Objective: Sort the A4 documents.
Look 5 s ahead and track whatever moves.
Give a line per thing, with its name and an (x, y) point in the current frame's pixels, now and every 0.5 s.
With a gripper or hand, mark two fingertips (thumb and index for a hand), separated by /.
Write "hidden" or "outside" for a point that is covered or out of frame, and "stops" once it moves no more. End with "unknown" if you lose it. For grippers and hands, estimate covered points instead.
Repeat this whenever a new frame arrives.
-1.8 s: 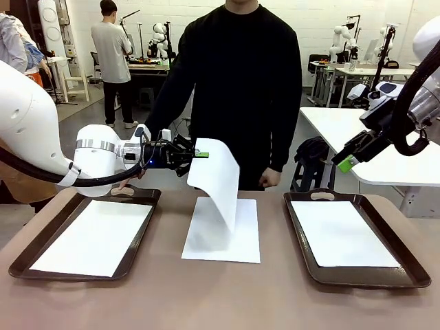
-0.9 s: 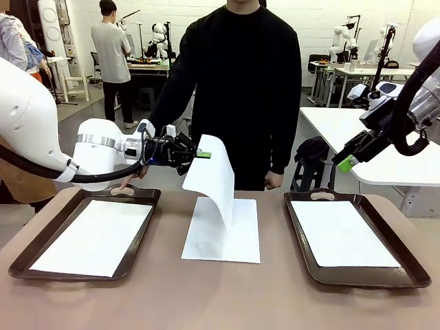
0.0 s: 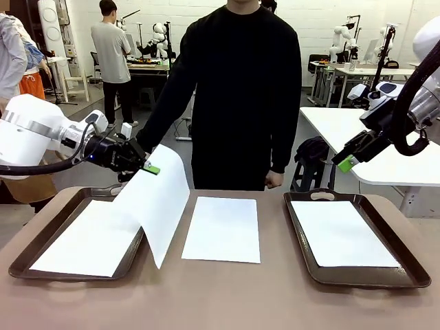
white A4 sheet: (153, 204) (144, 220) (125, 227) (107, 232) (100, 232) stops
hand on the left: (137, 173)/(122, 189) (137, 173)/(122, 189) (138, 173)/(122, 189) (138, 173)/(122, 189) (138, 174)/(122, 190) (138, 174)/(122, 190) (138, 174)/(122, 190) (138, 174)/(122, 190) (176, 176)/(170, 183) (189, 178)/(185, 183) (191, 180)/(187, 184)
robot's left gripper: (158, 175)/(158, 175) (139, 196)/(139, 196) (116, 210)/(116, 210) (94, 218)/(94, 218) (92, 215)/(92, 215) (94, 213)/(89, 216) (96, 209)/(81, 218) (94, 207)/(74, 217) stops

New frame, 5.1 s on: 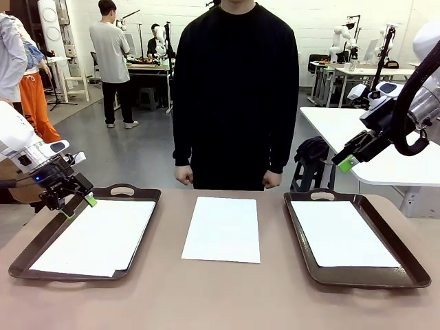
hand on the left: (191, 180)/(187, 184) (191, 180)/(187, 184) (192, 180)/(188, 184) (192, 180)/(188, 184) (192, 180)/(188, 185) (192, 181)/(187, 186) (185, 181)/(179, 184) (177, 180)/(170, 182) (189, 186)/(185, 193) (199, 191)/(197, 200) (201, 190)/(197, 197)
hand on the right: (263, 183)/(267, 187) (263, 183)/(267, 188) (263, 183)/(267, 188) (263, 184)/(268, 188) (264, 184)/(268, 188) (264, 184)/(268, 189) (263, 185)/(268, 188) (262, 185)/(267, 187) (252, 186)/(261, 196) (246, 187)/(257, 202) (246, 186)/(255, 202)
robot's left gripper: (94, 205)/(73, 215) (95, 201)/(74, 208) (111, 138)/(93, 134) (119, 133)/(113, 128) (99, 136)/(100, 128) (119, 147)/(114, 140) (125, 150)/(120, 143) (127, 152)/(123, 148) stops

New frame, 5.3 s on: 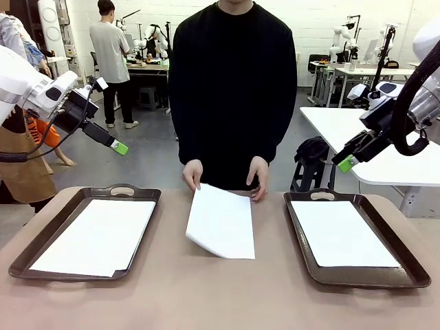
white A4 sheet: (221, 222) (214, 186) (210, 161) (213, 157) (216, 156) (216, 157) (215, 158) (210, 160) (200, 165) (202, 166) (210, 166)
hand on the left: (199, 188)/(195, 192) (194, 167)/(188, 172) (192, 153)/(184, 158) (193, 150)/(186, 155) (195, 150)/(188, 154) (195, 151)/(188, 155) (194, 153)/(186, 156) (186, 155)/(179, 157) (178, 158)/(171, 160) (180, 158)/(172, 161) (188, 156)/(180, 159)
hand on the right: (247, 184)/(254, 199) (241, 170)/(248, 179) (238, 159)/(245, 164) (240, 154)/(247, 160) (244, 152)/(250, 157) (244, 153)/(251, 158) (244, 153)/(250, 159) (268, 164)/(278, 172) (308, 182)/(327, 193) (315, 186)/(335, 197) (317, 188)/(338, 199)

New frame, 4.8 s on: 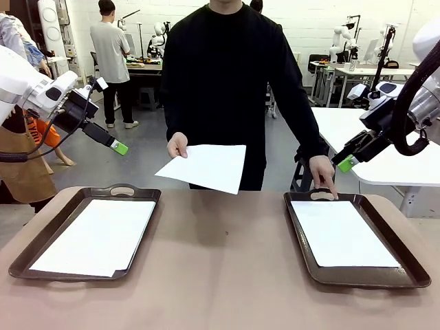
white A4 sheet: (208, 166) (213, 165) (213, 164) (213, 164) (212, 164) (216, 164) (221, 164) stops
hand on the left: (186, 157)/(178, 159) (191, 155)/(183, 158) (191, 154)/(184, 157) (190, 154)/(183, 157) (190, 153)/(182, 157) (193, 154)/(185, 157) (196, 153)/(188, 157) stops
robot's right gripper: (334, 163)/(339, 169) (332, 166)/(336, 170) (319, 185)/(314, 176) (288, 185)/(286, 165) (272, 195)/(271, 171) (260, 185)/(261, 160) (250, 181)/(253, 155) (242, 178)/(246, 152) (239, 175)/(243, 151) (237, 170)/(239, 156) (237, 168)/(238, 161)

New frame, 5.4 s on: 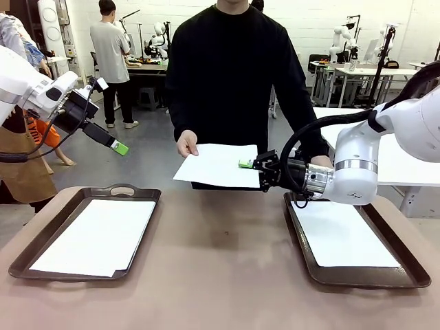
white A4 sheet: (221, 166) (223, 170) (225, 174) (228, 175) (231, 177) (239, 179) (270, 183) (301, 187) (317, 201) (324, 223) (330, 229)
hand on the left: (197, 155)/(189, 159) (191, 162)/(190, 166) (186, 169)/(192, 173) (187, 174)/(190, 178) (188, 179)/(188, 183) (189, 183)/(186, 188) stops
robot's right gripper: (238, 166)/(238, 164) (238, 166)/(238, 165) (238, 168)/(238, 168) (238, 168)/(238, 168) (238, 168)/(238, 168) (242, 164)/(242, 163) (301, 153)/(302, 153) (315, 170)/(316, 170) (322, 194)/(322, 193) (326, 209)/(326, 209) (337, 217)/(337, 217)

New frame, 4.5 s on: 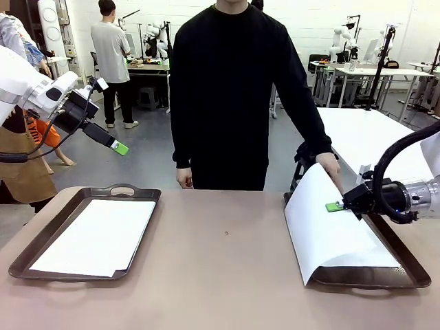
white A4 sheet: (324, 223) (330, 229) (335, 235) (342, 234) (348, 233) (351, 233) (350, 236) stops
hand on the right: (326, 184)/(343, 194) (326, 184)/(344, 194) (327, 184)/(346, 194) (327, 184)/(346, 194) (327, 184)/(346, 194) (327, 184)/(345, 194) (326, 184)/(345, 193) (326, 183)/(345, 192) (320, 180)/(335, 185) (286, 176)/(292, 180) (266, 177)/(268, 182)
robot's right gripper: (326, 209)/(326, 209) (337, 217)/(337, 217) (348, 223)/(348, 223) (356, 223)/(356, 222) (360, 230)/(359, 230) (363, 230)/(363, 230) (365, 232)/(360, 228) (371, 233)/(360, 223) (383, 229)/(366, 219) stops

